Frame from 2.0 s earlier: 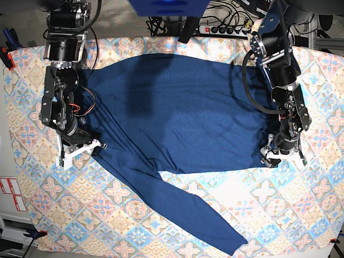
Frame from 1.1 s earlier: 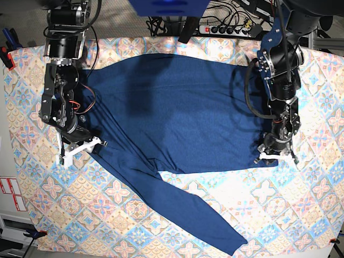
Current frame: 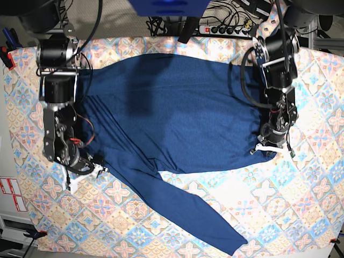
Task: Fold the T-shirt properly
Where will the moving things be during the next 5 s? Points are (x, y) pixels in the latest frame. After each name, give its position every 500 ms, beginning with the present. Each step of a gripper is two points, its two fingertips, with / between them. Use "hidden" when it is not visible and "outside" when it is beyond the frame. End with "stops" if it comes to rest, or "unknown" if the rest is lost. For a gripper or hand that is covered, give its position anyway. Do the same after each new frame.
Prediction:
blue long-sleeved T-shirt: (177, 128) (176, 127) (176, 127) (175, 127) (173, 125) (170, 121) (167, 119) (165, 118) stops
robot's left gripper: (260, 146)/(259, 147) (259, 144)/(258, 145) (258, 142)/(258, 143) (258, 142)/(258, 142) (265, 136)/(265, 137) (273, 131)/(273, 131) (281, 120)/(281, 120) (283, 116)/(283, 116) (278, 103)/(277, 103) (280, 102)/(273, 105) (278, 107)/(271, 111)
robot's right gripper: (103, 163)/(91, 158) (106, 154)/(93, 154) (103, 150)/(90, 150) (99, 152)/(98, 152) (97, 148)/(96, 148) (82, 140)/(81, 140) (84, 124)/(83, 124) (77, 116)/(76, 116) (78, 114)/(77, 114) (81, 107)/(73, 108) (90, 144)/(79, 145)

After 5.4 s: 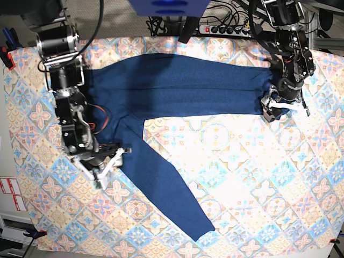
blue long-sleeved T-shirt: (163, 117) (163, 117) (163, 117) (164, 116) (166, 107) (166, 106) (166, 104) (167, 102) stops
robot's left gripper: (277, 109)/(264, 118) (284, 116)/(276, 128) (287, 126)/(279, 138) (288, 128)/(279, 140) (287, 128)/(278, 140) (288, 126)/(279, 138) (288, 127)/(279, 138) (288, 127)/(279, 138) (278, 142)/(267, 153) (219, 173)/(201, 175) (189, 170)/(171, 172)
robot's right gripper: (120, 155)/(105, 157) (116, 152)/(101, 153) (126, 153)/(111, 156) (135, 149)/(134, 150) (164, 135)/(164, 136) (166, 109)/(166, 109) (165, 82)/(164, 83) (166, 58)/(165, 58) (144, 77)/(134, 89) (140, 79)/(130, 90) (140, 80)/(130, 92)

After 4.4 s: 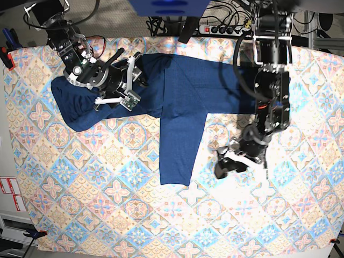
blue long-sleeved T-shirt: (167, 101) (167, 101) (167, 101) (167, 101) (167, 100) (167, 99) (167, 96) (167, 93) stops
robot's left gripper: (230, 172)/(213, 175) (199, 170)/(181, 173) (177, 164)/(157, 161) (183, 152)/(164, 145) (182, 148)/(167, 142) (181, 139)/(180, 139) (196, 137)/(195, 137) (211, 127)/(211, 127) (239, 103)/(238, 103) (262, 94)/(261, 94) (269, 95)/(268, 96)

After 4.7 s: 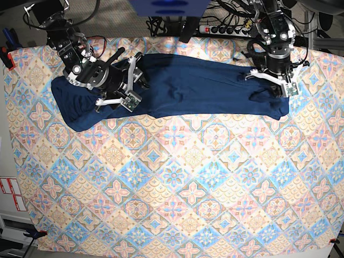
blue long-sleeved T-shirt: (166, 91) (166, 91) (166, 91) (166, 91) (166, 91) (166, 91) (166, 91) (165, 91) (165, 91) (167, 92) (180, 92)
robot's left gripper: (271, 92)/(271, 92) (276, 95)/(275, 95) (281, 92)/(273, 95) (307, 81)/(295, 88) (298, 94)/(286, 98) (294, 101)/(280, 103) (290, 95)/(278, 97) (272, 92)/(259, 93) (260, 90)/(248, 90) (269, 94)/(265, 95) (289, 101)/(287, 102)
robot's right gripper: (142, 83)/(132, 94) (142, 82)/(132, 94) (143, 82)/(133, 94) (143, 82)/(133, 94) (146, 86)/(136, 97) (146, 86)/(136, 97) (146, 86)/(136, 98) (146, 89)/(136, 101) (146, 95)/(136, 106) stops

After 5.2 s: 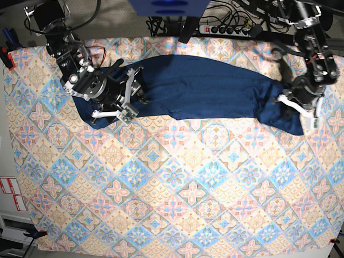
blue long-sleeved T-shirt: (184, 92) (176, 92) (167, 91) (158, 91) stops
robot's left gripper: (276, 110)/(273, 110) (229, 106)/(227, 106) (199, 102)/(196, 101) (199, 102)/(186, 97) (228, 98)/(211, 92) (187, 80)/(172, 70) (170, 70)/(158, 55) (201, 91)/(189, 83) (186, 69)/(185, 69) (193, 87)/(192, 86) (189, 95)/(188, 95)
robot's right gripper: (139, 98)/(128, 109) (107, 105)/(95, 114) (100, 111)/(87, 119) stops

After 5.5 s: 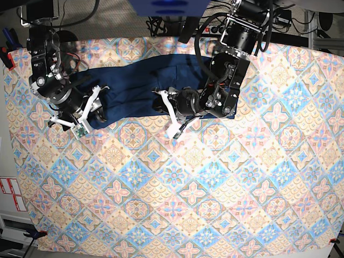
blue long-sleeved T-shirt: (158, 91) (158, 91) (158, 91) (158, 91) (158, 91) (160, 91) (160, 91) (162, 90) (157, 92) (150, 96) (146, 101)
robot's left gripper: (153, 102)/(152, 102) (204, 102)/(203, 102) (234, 93)/(232, 93) (233, 95)/(232, 95) (233, 94)/(232, 93) (234, 94)/(232, 94) (233, 94)/(232, 94) (233, 94)/(232, 94) (231, 96)/(229, 95) (214, 110)/(212, 110) (215, 108)/(214, 108)
robot's right gripper: (101, 114)/(88, 121) (96, 106)/(84, 113) (80, 107)/(66, 113) (87, 101)/(72, 104) (97, 92)/(83, 94) (118, 92)/(104, 93) (113, 89)/(105, 87) (117, 88)/(112, 87) (112, 94)/(112, 94) (91, 112)/(90, 112) (90, 113)/(89, 113)

